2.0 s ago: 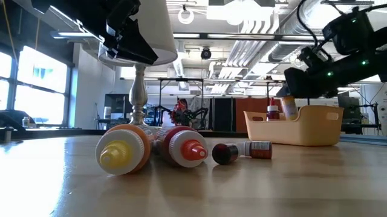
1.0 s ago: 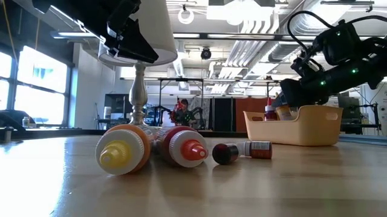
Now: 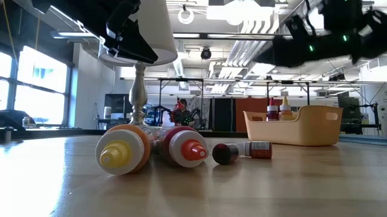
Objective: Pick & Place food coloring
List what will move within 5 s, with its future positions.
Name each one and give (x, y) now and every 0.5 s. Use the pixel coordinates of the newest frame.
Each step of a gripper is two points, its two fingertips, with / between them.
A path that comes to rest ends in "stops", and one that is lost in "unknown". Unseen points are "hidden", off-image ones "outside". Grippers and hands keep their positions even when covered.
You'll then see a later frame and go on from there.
green food coloring bottle: (152, 137) (152, 137) (152, 137) (152, 137) (160, 120) (181, 75) (201, 30) (217, 12) (230, 11) (243, 11) (243, 22)
robot's left gripper: (154, 60)/(157, 58) (144, 60)/(147, 59) (108, 75)/(109, 73) (101, 79)/(101, 78) (102, 79)/(102, 78) (103, 78)/(103, 78) (115, 69)/(116, 68) (135, 48)/(137, 44) (158, 6)/(159, 3) (167, 7)/(169, 4) (172, 1)/outside
robot's right gripper: (250, 55)/(254, 56) (184, 48)/(180, 50) (124, 92)/(120, 90) (138, 128)/(132, 124) (141, 141)/(134, 136) (137, 128)/(133, 125) (180, 38)/(180, 34) outside/(202, 1) outside outside (231, 6)/(228, 12)

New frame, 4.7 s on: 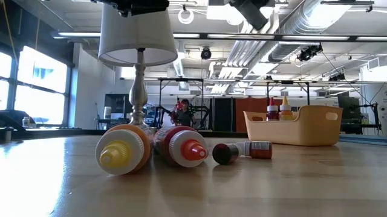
green food coloring bottle: (249, 10) (239, 29) (241, 61) (254, 98) (259, 112) (263, 118) (268, 119) stops
robot's left gripper: (167, 7)/(169, 3) outside (180, 9)/(183, 7) (179, 16)/(182, 15) (179, 15)/(182, 14) (179, 15)/(182, 13) (179, 15)/(182, 13) (168, 20)/(171, 20) (145, 21)/(134, 13) (84, 34)/(43, 25) (133, 85)/(86, 88)
robot's right gripper: outside/(229, 1) (236, 10)/(233, 16) (232, 45)/(235, 48) (249, 83)/(255, 83) (252, 102)/(257, 102) (247, 103)/(254, 103) (233, 71)/(240, 71) (211, 45)/(211, 53) (184, 45)/(174, 54) (244, 90)/(237, 95) (307, 102)/(298, 106)

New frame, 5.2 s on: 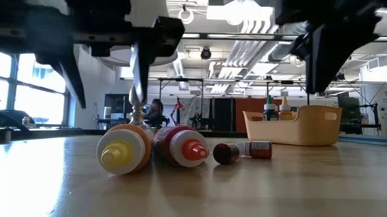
yellow food coloring bottle: (125, 149) (121, 149) (118, 149) (117, 144) (121, 133) (124, 122) (150, 67) (205, 0) (240, 17) (252, 57) (262, 60)
robot's left gripper: (143, 100)/(87, 106) (162, 88)/(92, 96) (141, 136)/(65, 144) (131, 157)/(77, 163) (142, 158)/(99, 165) (142, 148)/(111, 154) (166, 82)/(149, 83) outside (253, 12)/(253, 7) (258, 60)/(263, 57) (267, 63)/(272, 58)
robot's right gripper: (318, 86)/(311, 88) (329, 27)/(321, 36) (325, 12)/(317, 23) (324, 7)/(316, 20) outside/(314, 12) outside/(313, 6) outside/(314, 5) outside/(304, 1) outside outside (293, 2)/(291, 8)

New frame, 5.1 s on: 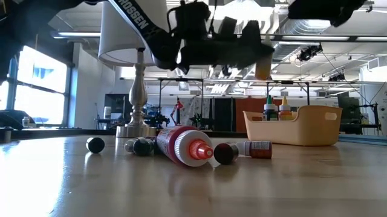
yellow food coloring bottle: (264, 59) (267, 40) (270, 25) (268, 18) (265, 16) (269, 22) (269, 24) (270, 29) (275, 33) (269, 14) (264, 1)
robot's left gripper: (269, 50)/(275, 45) (275, 15)/(281, 8) (274, 16)/(280, 9) (273, 13)/(279, 5) (272, 13)/(278, 5) (274, 18)/(280, 11) (274, 19)/(280, 12) (276, 17)/(282, 10) (288, 26)/(294, 20) outside outside
robot's right gripper: (288, 12)/(288, 17) (267, 48)/(268, 50) (265, 47)/(267, 49) (270, 32)/(272, 35) (265, 28)/(267, 32) (263, 19)/(264, 25) (268, 29)/(270, 32) (277, 22)/(278, 26) outside/(289, 1) outside outside

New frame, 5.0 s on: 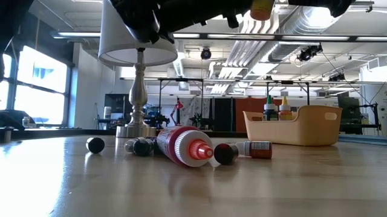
robot's left gripper: outside outside outside outside (270, 5)/outside outside outside outside outside outside outside
robot's right gripper: outside (278, 1)/(276, 7) outside outside outside outside outside outside outside outside outside

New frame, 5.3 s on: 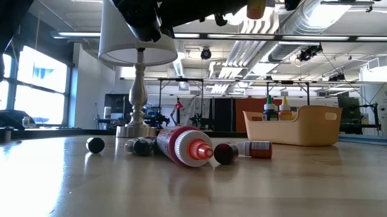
yellow food coloring bottle: (258, 0) (263, 11) (280, 45) (284, 75) (274, 98) (267, 117) (269, 118) (270, 119) (270, 119) (270, 119) (258, 119)
robot's left gripper: outside (268, 5)/outside (263, 41)/(275, 33) outside outside outside outside outside outside outside outside
robot's right gripper: outside outside (269, 32)/(272, 34) (277, 73)/(282, 75) (267, 88)/(272, 91) (251, 103)/(258, 102) (242, 96)/(249, 94) (231, 49)/(237, 46) (275, 92)/(275, 92) (275, 122)/(275, 122) (265, 121)/(265, 121)

